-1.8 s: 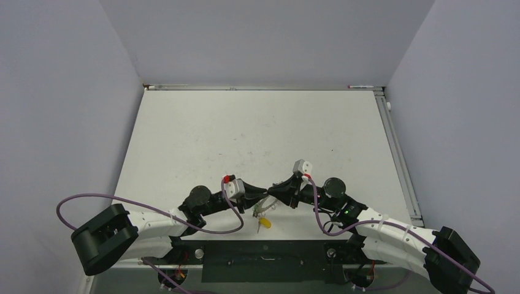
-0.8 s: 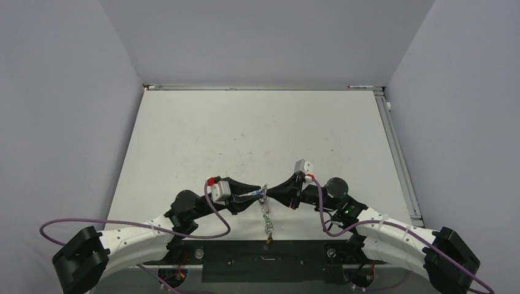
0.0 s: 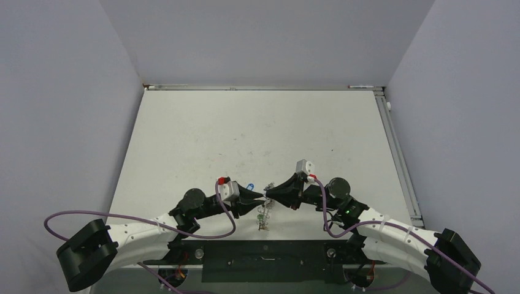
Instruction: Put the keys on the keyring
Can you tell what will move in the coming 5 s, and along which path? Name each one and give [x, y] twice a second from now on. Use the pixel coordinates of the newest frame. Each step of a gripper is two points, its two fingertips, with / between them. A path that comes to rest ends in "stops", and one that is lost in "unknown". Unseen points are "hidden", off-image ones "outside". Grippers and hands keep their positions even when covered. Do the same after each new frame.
robot's left gripper: [263, 195]/[265, 200] [263, 194]/[265, 200] [264, 195]/[265, 200] [265, 197]/[265, 199] [265, 199]/[266, 200] [264, 197]/[264, 199] [263, 198]/[264, 200] [263, 198]/[264, 200] [263, 199]/[264, 200] [262, 195]/[263, 201] [240, 173]/[255, 194]

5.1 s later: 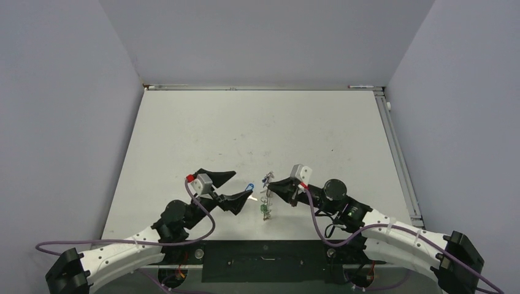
large metal keyring: [267, 193] [280, 179] [290, 173] [295, 172] stops
key with green tag: [263, 208] [270, 188] [279, 176] [285, 174] stops
key with yellow tag: [266, 217] [272, 198] [277, 185] [283, 184] stops
robot's left gripper: [235, 171]/[252, 189] [229, 168]/[247, 175] [225, 183]/[241, 175] [235, 194]/[246, 183] [238, 197]/[244, 190] [241, 195]/[244, 191] [241, 196]/[244, 191] [239, 197]/[243, 191] [243, 196]/[246, 192] [246, 193]/[247, 192] [242, 187]/[243, 186]
robot's right gripper: [268, 186]/[269, 183] [280, 170]/[282, 168] [295, 159]/[298, 158] [304, 157]/[307, 156] stops

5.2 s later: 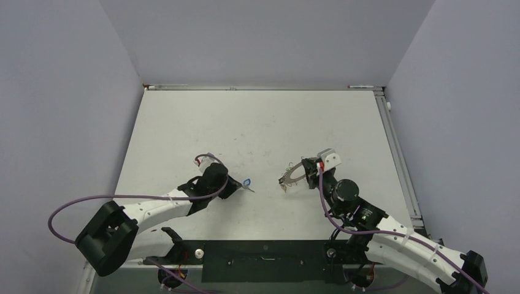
large metal keyring: [296, 173] [292, 175] [286, 180] [271, 187] [266, 176] [262, 185] [256, 193] [253, 195] [251, 196] stops
key with blue tag: [246, 185] [238, 182] [237, 176] [236, 173] [236, 176] [239, 181] [242, 186] [245, 190] stops
key with green tag: [286, 175] [283, 179] [275, 184] [261, 193] [259, 187] [253, 194] [247, 202] [246, 206] [243, 206] stops
key with yellow tag: [284, 188] [281, 191] [274, 197] [262, 207] [262, 199] [257, 208] [250, 215] [249, 218] [246, 219] stops
robot's left gripper: [239, 185]/[240, 184] [230, 180]/[231, 180] [232, 170]/[233, 170] [231, 164]/[232, 165] [231, 169]/[232, 171] [235, 173]/[236, 174] [239, 178]/[240, 179] [242, 181]/[242, 183] stops
robot's right gripper: [303, 160]/[305, 158] [298, 162]/[301, 160] [290, 167]/[292, 166] [272, 176]/[274, 174] [268, 161]/[269, 159] [262, 173]/[263, 170] [255, 182]/[256, 179] [253, 183]/[254, 180] [250, 185]/[251, 183] stops

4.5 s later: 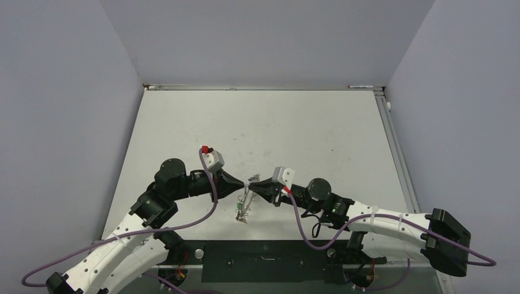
large metal keyring: [248, 198] [249, 198] [250, 198] [251, 199] [252, 200] [251, 201] [255, 196] [260, 194] [258, 198] [256, 203] [255, 206]
key with blue tag: [246, 192] [246, 192] [246, 192] [246, 192] [248, 194] [249, 196] [253, 190] [258, 186] [256, 191] [254, 197] [252, 201]
key with green tag: [240, 207] [241, 208] [242, 209] [243, 210] [243, 211] [244, 211] [248, 206] [252, 202] [252, 208] [251, 215] [250, 220]
key with yellow tag: [242, 220] [243, 220] [245, 220] [245, 222] [246, 223] [247, 224] [250, 219] [253, 216] [254, 221] [255, 228] [254, 232]
robot's left gripper: [243, 183]/[244, 184] [244, 183]/[244, 184] [244, 183]/[244, 184] [244, 183]/[244, 184] [243, 183]/[244, 184] [234, 168]/[244, 187] [221, 158]/[240, 171] [225, 154]/[241, 177] [237, 166]/[243, 181] [243, 180]/[244, 190] [249, 187]/[249, 195]
robot's right gripper: [248, 187]/[249, 184] [248, 188]/[249, 186] [248, 189]/[249, 186] [250, 189]/[251, 186] [250, 189]/[251, 186] [250, 190]/[251, 187] [253, 186]/[254, 183] [260, 182]/[261, 179] [260, 188]/[261, 185] [256, 196]/[257, 193] [254, 196]/[254, 193]

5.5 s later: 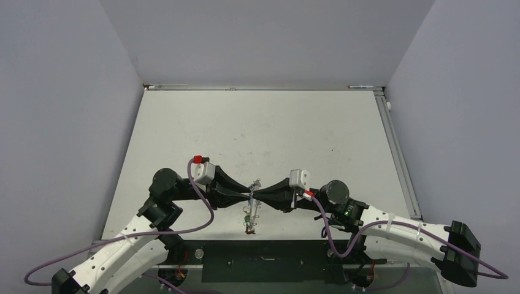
key with green tag: [247, 219] [246, 218] [248, 219] [251, 219] [249, 218] [249, 218] [246, 214] [241, 211] stops
key with yellow tag: [250, 231] [249, 231] [251, 231] [257, 231] [254, 231] [254, 231] [250, 227] [244, 225] stops
robot's left gripper: [250, 190]/[250, 196] [250, 191]/[250, 195] [249, 192]/[249, 194] [249, 191]/[249, 195] [249, 191]/[249, 196] [248, 192]/[248, 194] [246, 187]/[247, 188] stops
robot's right gripper: [252, 195]/[253, 192] [252, 194]/[252, 191] [251, 194]/[251, 191] [250, 193]/[250, 190] [249, 193]/[250, 190] [249, 193]/[250, 190] [249, 192]/[250, 187] [251, 197]/[254, 180] [247, 189]/[250, 174] [247, 192]/[248, 182] [246, 190]/[247, 181]

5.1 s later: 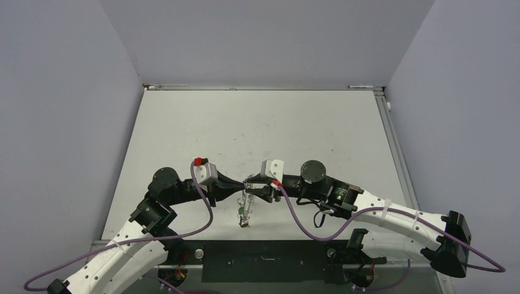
robot's right gripper: [245, 190]/[247, 181] [244, 189]/[245, 182] [244, 188]/[245, 182] [244, 188]/[245, 180] [244, 185]/[245, 181] [244, 185]/[245, 179] [244, 184]/[245, 180] [245, 184]/[246, 181] [251, 179]/[252, 176] [250, 184]/[250, 181] [249, 187]/[250, 184]

